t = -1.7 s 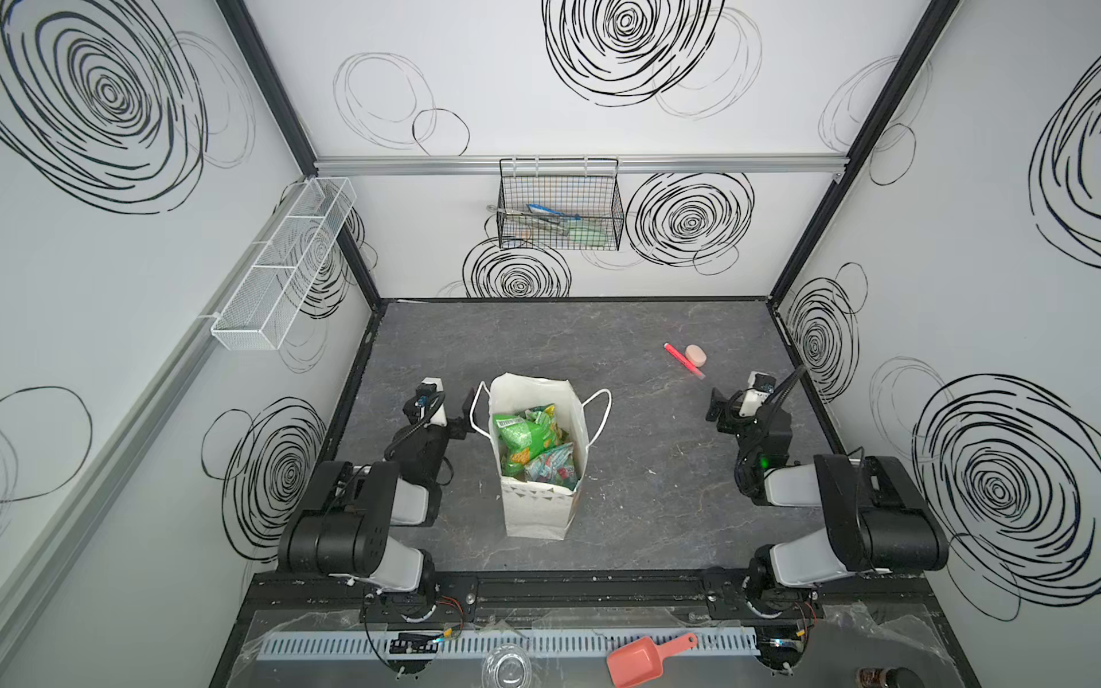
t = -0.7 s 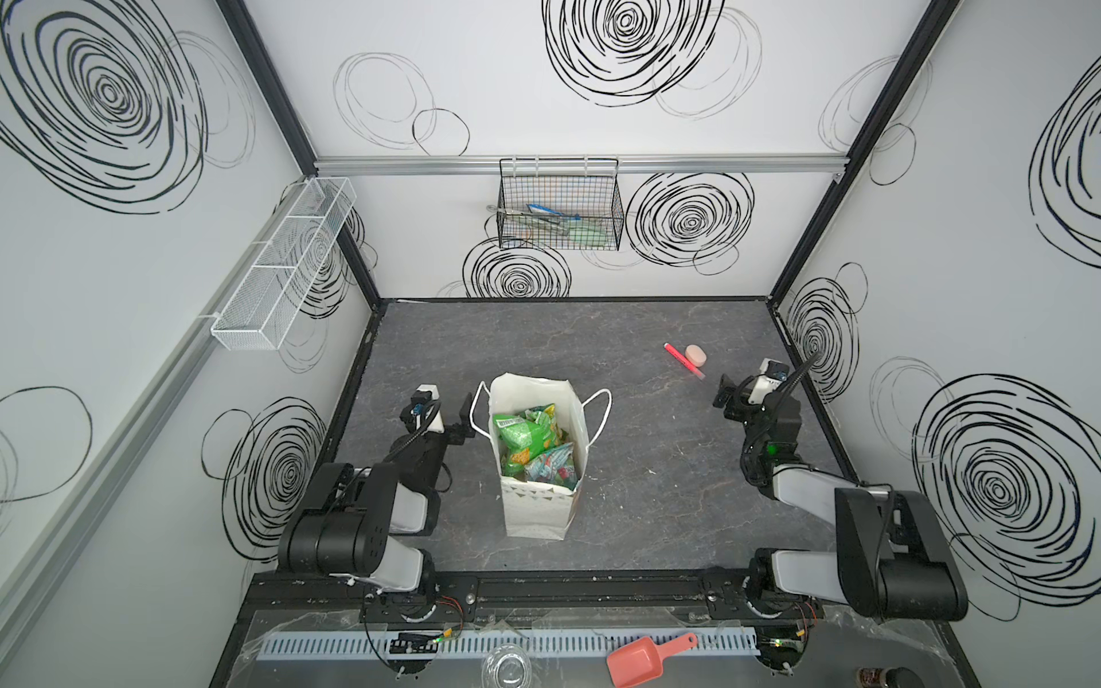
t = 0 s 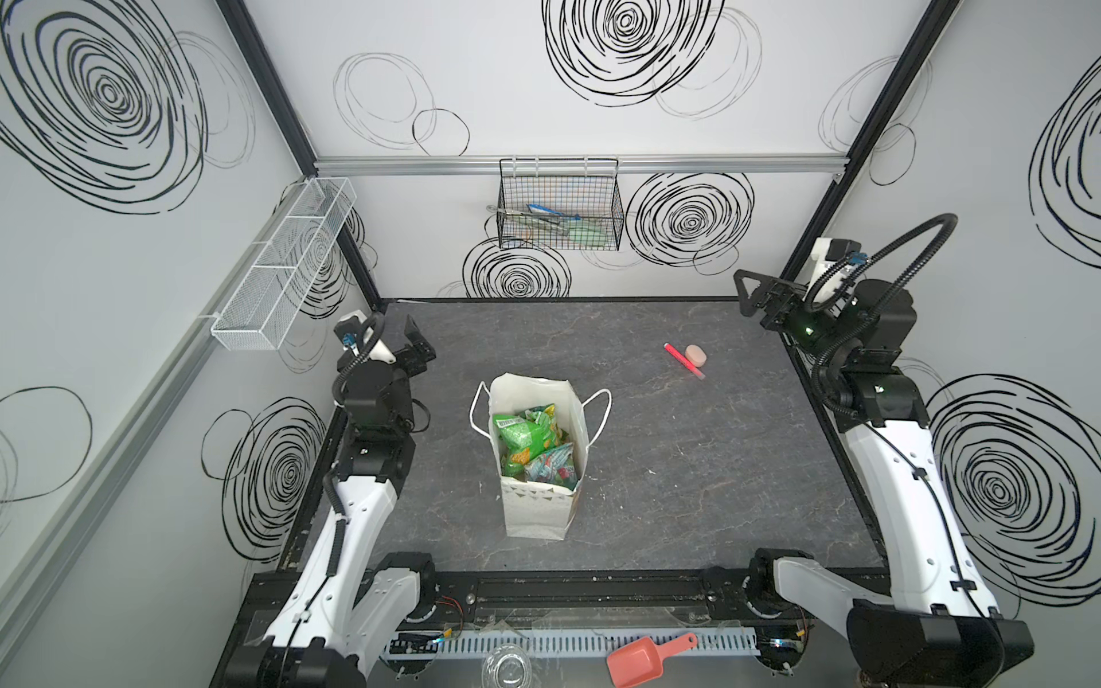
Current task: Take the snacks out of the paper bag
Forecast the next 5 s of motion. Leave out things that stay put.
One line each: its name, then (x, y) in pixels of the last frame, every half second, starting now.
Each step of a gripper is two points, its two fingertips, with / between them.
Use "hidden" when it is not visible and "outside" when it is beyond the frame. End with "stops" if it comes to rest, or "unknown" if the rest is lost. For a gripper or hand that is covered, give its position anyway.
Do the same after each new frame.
green chip bag: (521, 440) (521, 440) (521, 440) (521, 442) (522, 445) (524, 432) (548, 373) (614, 320) (681, 341) (671, 405) (666, 429)
robot's left gripper: (363, 337)/(410, 318) (425, 321)/(470, 309) (453, 386)/(496, 381) (486, 404)/(486, 404) (485, 404)/(485, 404) (483, 404)/(483, 404) (481, 403)/(484, 402) (458, 381)/(494, 382) (461, 347)/(497, 366) (519, 375)/(550, 405) (556, 403)/(595, 443)
robot's right gripper: (736, 274)/(772, 283) (566, 310)/(599, 286) (515, 429)/(545, 394) (511, 446)/(540, 412) (514, 438)/(525, 426) (514, 419)/(519, 414) (522, 376)/(527, 371) (654, 271)/(658, 270) (687, 333)/(689, 333) (671, 395)/(673, 395) (659, 414)/(669, 417)

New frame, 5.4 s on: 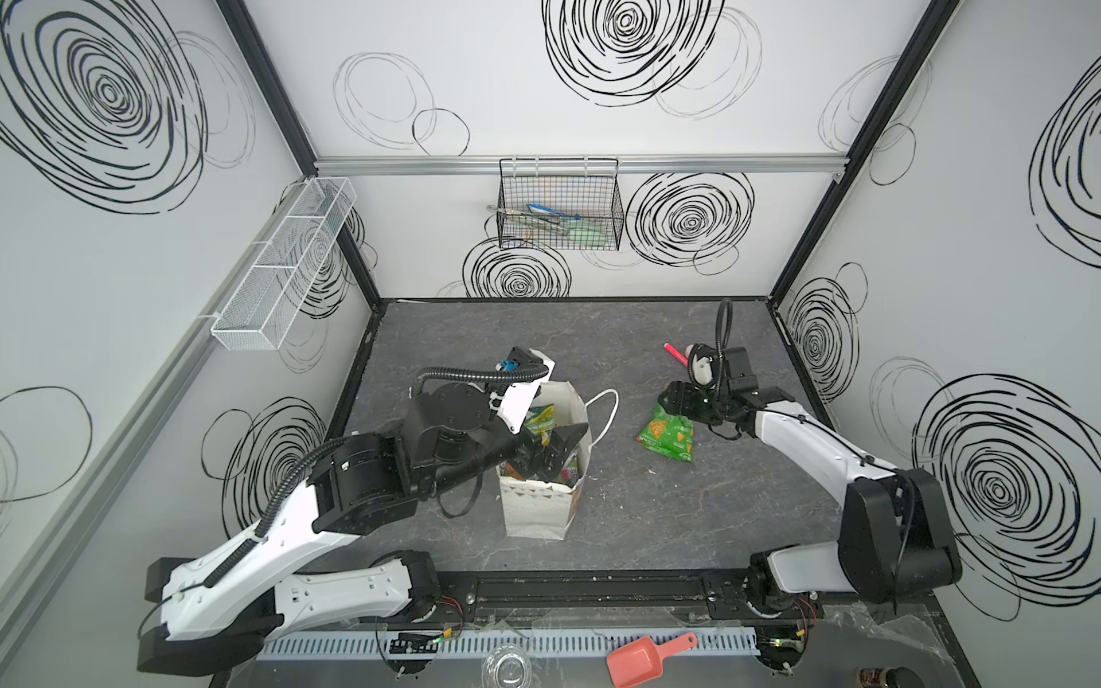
robot's left gripper: (543, 389)/(586, 426) (437, 362)/(491, 368) (449, 391)/(480, 389) (466, 399)/(469, 399) stops
robot's right gripper: (659, 400)/(684, 407) (639, 332)/(673, 331) (554, 354)/(588, 330) (496, 430)/(524, 390) (512, 452)/(538, 416) (518, 481)/(543, 442) (528, 478)/(558, 444) (525, 482)/(550, 453) (534, 470)/(543, 459) (527, 455)/(535, 445) (524, 425)/(533, 417)

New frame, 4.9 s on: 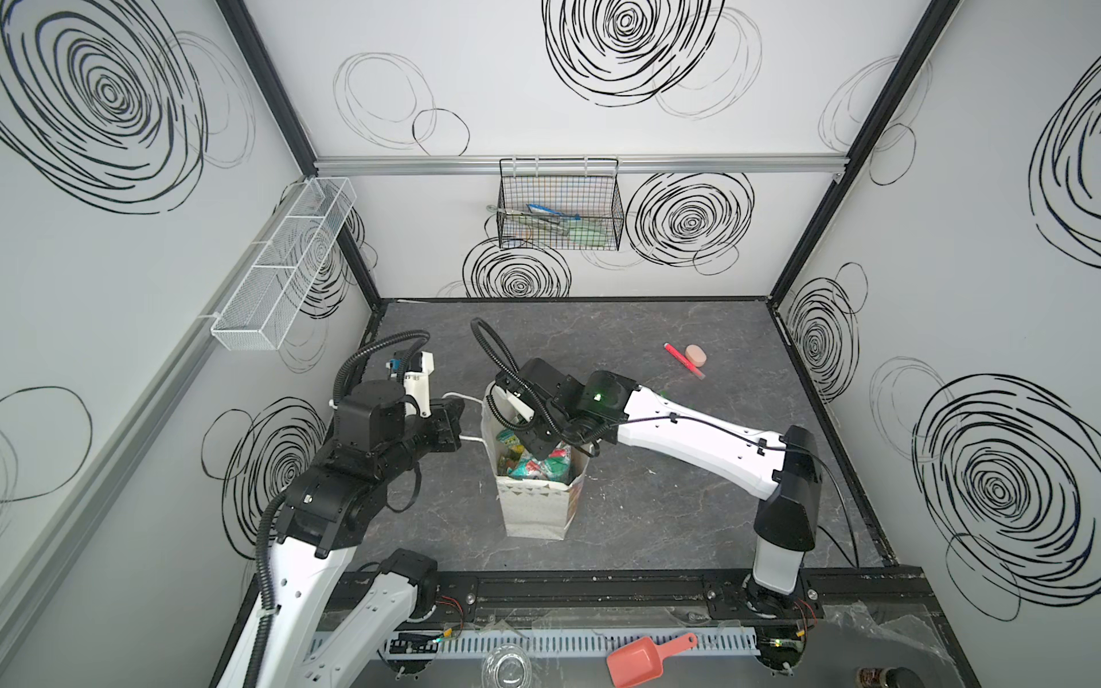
teal candy bag: (540, 464) (540, 444) (548, 402) (591, 345) (698, 326) (669, 364) (640, 402) (623, 425) stops
robot's left gripper: (464, 401)/(464, 401) (464, 401)/(464, 401) (448, 396)/(480, 395) (463, 366)/(494, 387) (496, 372)/(516, 410) (596, 437)/(629, 492) (587, 424)/(630, 475) (559, 408)/(605, 449) (515, 381)/(566, 409) (451, 367)/(500, 369) (468, 386)/(480, 385)
robot's right gripper: (524, 435)/(533, 426) (533, 396)/(543, 388) (526, 358)/(537, 352) (583, 284)/(595, 279) (716, 287)/(728, 288) (673, 364)/(682, 366) (622, 387)/(631, 388) (615, 393)/(630, 394) (617, 358)/(653, 361) (609, 292)/(646, 285) (507, 382)/(540, 347)

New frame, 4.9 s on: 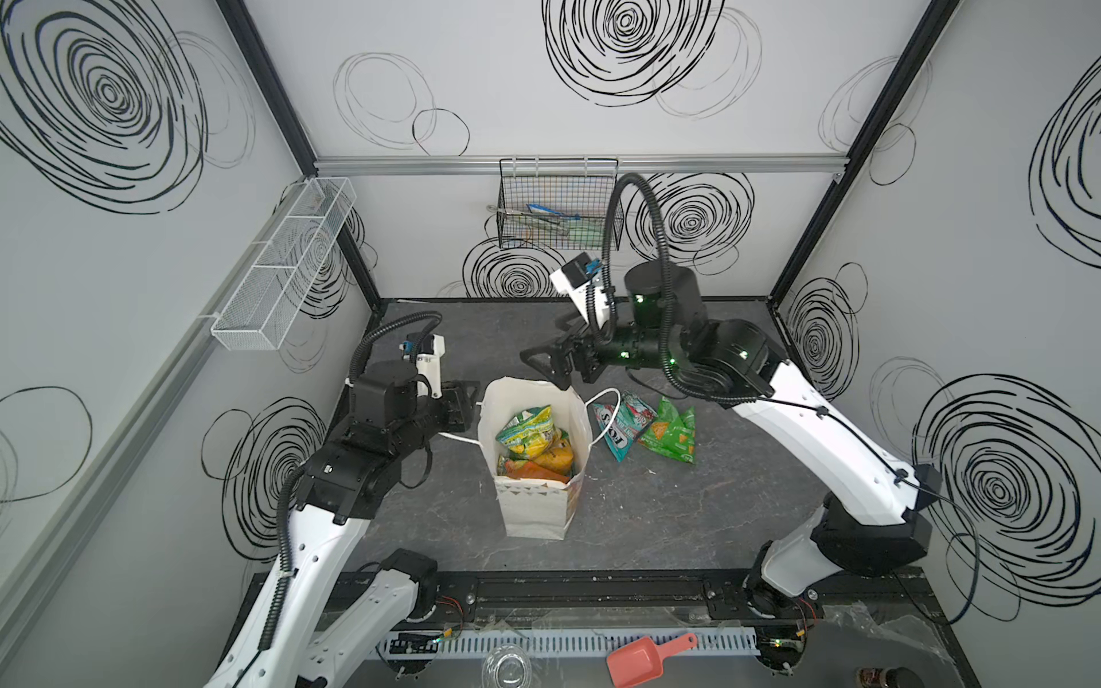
yellow-green snack bag: (526, 433) (526, 433) (526, 433) (524, 438) (523, 440) (521, 439) (518, 432) (517, 417) (520, 390) (523, 375) (523, 378)
orange snack bag: (538, 463) (538, 463) (538, 463) (538, 463) (538, 463) (538, 463) (533, 463) (528, 454) (525, 439) (526, 431) (528, 430)
robot's right gripper: (522, 355)/(556, 323) (506, 435)/(530, 403) (529, 462)/(550, 432) (538, 477)/(561, 441) (537, 482)/(555, 456) (544, 467)/(546, 463) (541, 461)/(542, 460) (536, 448)/(537, 446) (540, 418)/(541, 417) stops

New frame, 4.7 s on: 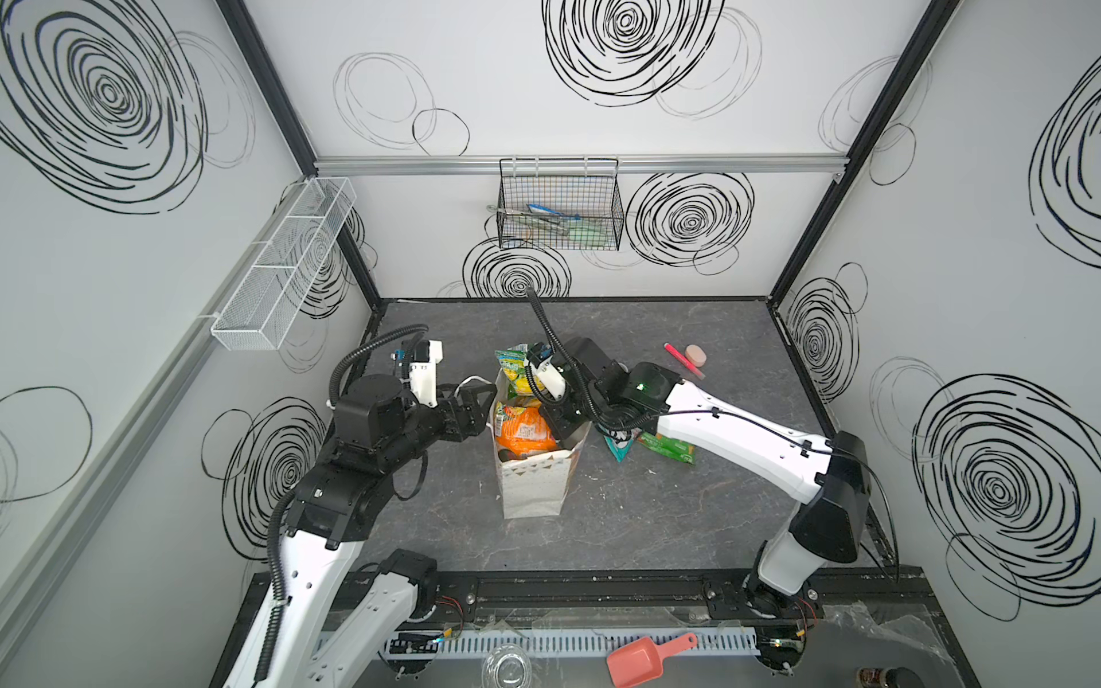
green chip bag: (669, 432) (669, 432) (669, 432) (669, 432) (669, 432) (669, 432) (669, 432) (669, 432) (671, 433) (680, 439) (695, 449)
yellow-green snack bag: (523, 373) (522, 381) (522, 389) (521, 397) (519, 394) (516, 387) (542, 339) (637, 267) (675, 337) (650, 377) (649, 389)
robot's left gripper: (463, 386)/(497, 388) (463, 387)/(501, 389) (463, 388)/(502, 390) (459, 388)/(499, 390) (458, 389)/(498, 391) (458, 388)/(498, 391) (472, 368)/(507, 386) (515, 373)/(545, 408) (601, 442)/(634, 507) (588, 429)/(626, 488) (572, 412)/(613, 462)
robot's right gripper: (541, 411)/(542, 410) (535, 413)/(543, 407) (519, 411)/(545, 394) (519, 419)/(533, 409) (522, 408)/(524, 407) (525, 385)/(527, 384) (537, 342)/(539, 341) (672, 246)/(673, 246) (685, 331)/(686, 332) (661, 367)/(662, 368) (654, 369)/(673, 383)

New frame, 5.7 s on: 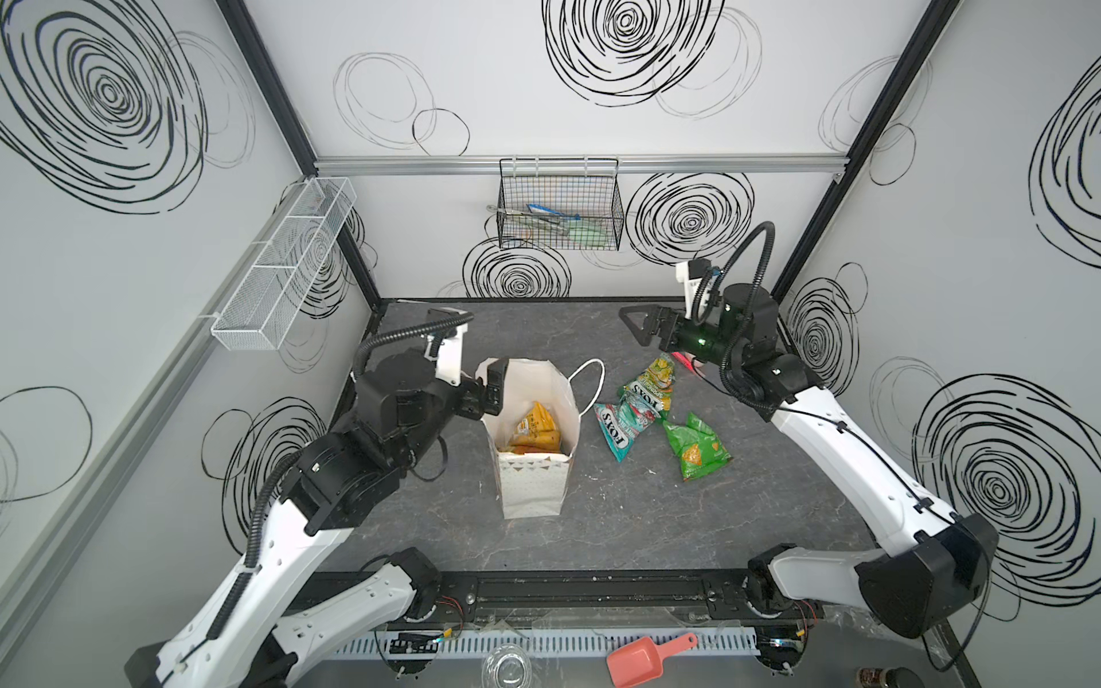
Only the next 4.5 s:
robot's left gripper: (455, 345)/(508, 358) (447, 368)/(469, 368) (466, 385)/(467, 385) stops
robot's right gripper: (618, 312)/(646, 313) (517, 368)/(546, 334) (501, 409)/(529, 380) (510, 441)/(534, 412) (515, 458)/(540, 427) (515, 467)/(542, 438) (521, 457)/(528, 450) (523, 451)/(525, 449) (521, 433)/(522, 432) (525, 403)/(527, 402)

